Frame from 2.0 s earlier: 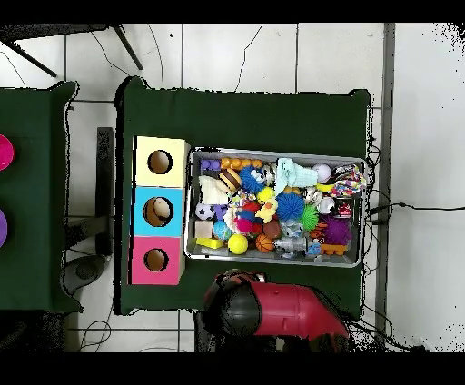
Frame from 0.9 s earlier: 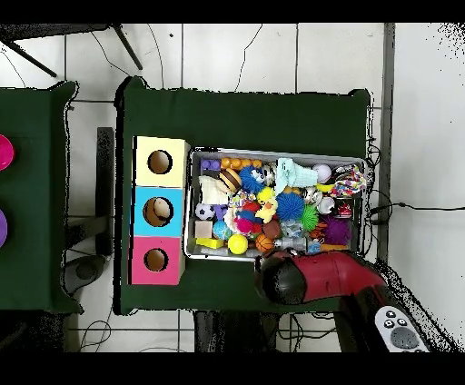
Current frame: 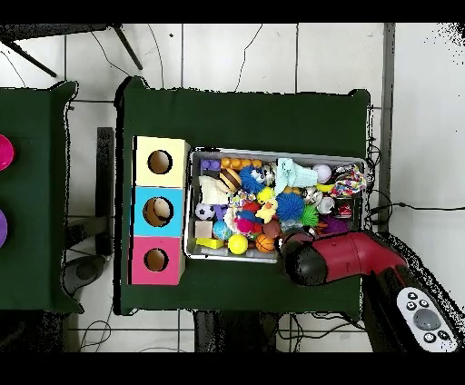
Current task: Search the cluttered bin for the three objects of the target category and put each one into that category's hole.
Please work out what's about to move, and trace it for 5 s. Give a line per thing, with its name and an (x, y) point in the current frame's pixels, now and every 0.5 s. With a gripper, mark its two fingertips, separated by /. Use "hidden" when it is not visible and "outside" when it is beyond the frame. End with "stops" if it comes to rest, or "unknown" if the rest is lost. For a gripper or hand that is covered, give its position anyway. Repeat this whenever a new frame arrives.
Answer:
gripper: (288, 234)/(301, 229) (289, 232)/(301, 226) (289, 231)/(302, 225) (288, 228)/(301, 222) (290, 226)/(303, 220) (290, 225)/(299, 220) (291, 224)/(297, 220) (293, 223)/(298, 219) (299, 221)/(305, 217) (297, 212)/(303, 208) (277, 207)/(282, 203)

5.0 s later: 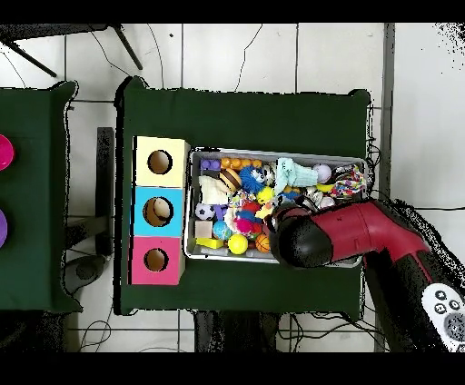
gripper: (280, 207)/(286, 203) (241, 205)/(247, 201) (180, 207)/(184, 203) (139, 210)/(142, 206) (148, 208)/(151, 205) (162, 204)/(165, 201) (151, 199)/(154, 196) (155, 199)/(158, 196) stops

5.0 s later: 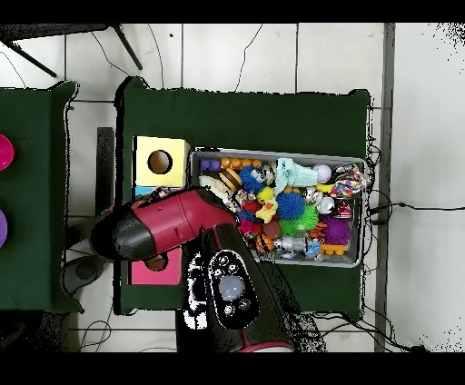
gripper: (158, 198)/(161, 196) (163, 203)/(166, 200) (164, 205)/(168, 202) (159, 207)/(163, 204) (154, 212)/(157, 210) (154, 216)/(157, 213) (155, 215)/(158, 213) (156, 214)/(159, 211) (156, 213)/(161, 209) (152, 214)/(165, 206) (149, 210)/(162, 201)

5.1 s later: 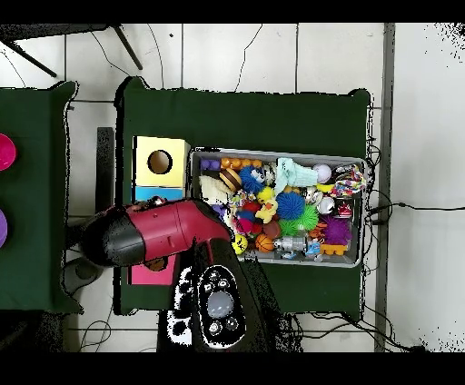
gripper: (148, 209)/(162, 201) (150, 207)/(164, 199) (189, 195)/(204, 189) (248, 197)/(263, 191) (285, 199)/(299, 192) (304, 191)/(317, 182) (310, 193)/(322, 184) (317, 211)/(328, 201) (317, 216)/(328, 206) (312, 219)/(323, 209) (314, 221)/(324, 211)

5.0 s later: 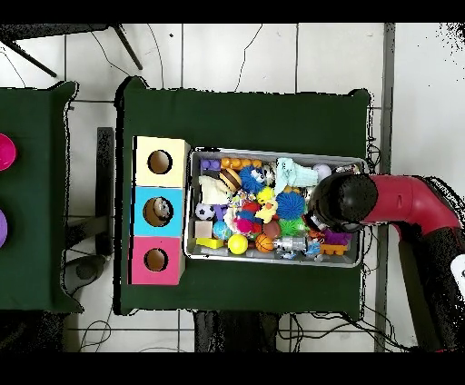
gripper: (314, 221)/(324, 211) (312, 223)/(322, 212) (308, 225)/(318, 215) (304, 226)/(314, 216) (307, 227)/(316, 217) (313, 231)/(322, 221) (315, 232)/(324, 222) (316, 235)/(325, 225) (317, 238)/(326, 228) (314, 248)/(323, 238) (307, 255)/(316, 245)

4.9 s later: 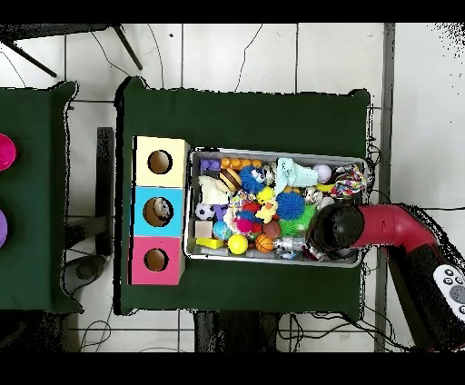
silver and blue toy robot: (297, 246) (296, 245) (296, 245) (296, 246) (297, 248) (297, 247) (300, 242) (297, 236) (288, 222) hidden (207, 216)
gripper: (310, 253)/(318, 243) (307, 253)/(316, 243) (308, 254)/(316, 244) (310, 254)/(318, 244) (315, 249)/(319, 245) (316, 249)/(319, 245) (321, 248)/(325, 243) (323, 226)/(327, 222) (293, 207)/(297, 202) (237, 201)/(241, 195) (202, 203)/(206, 198)

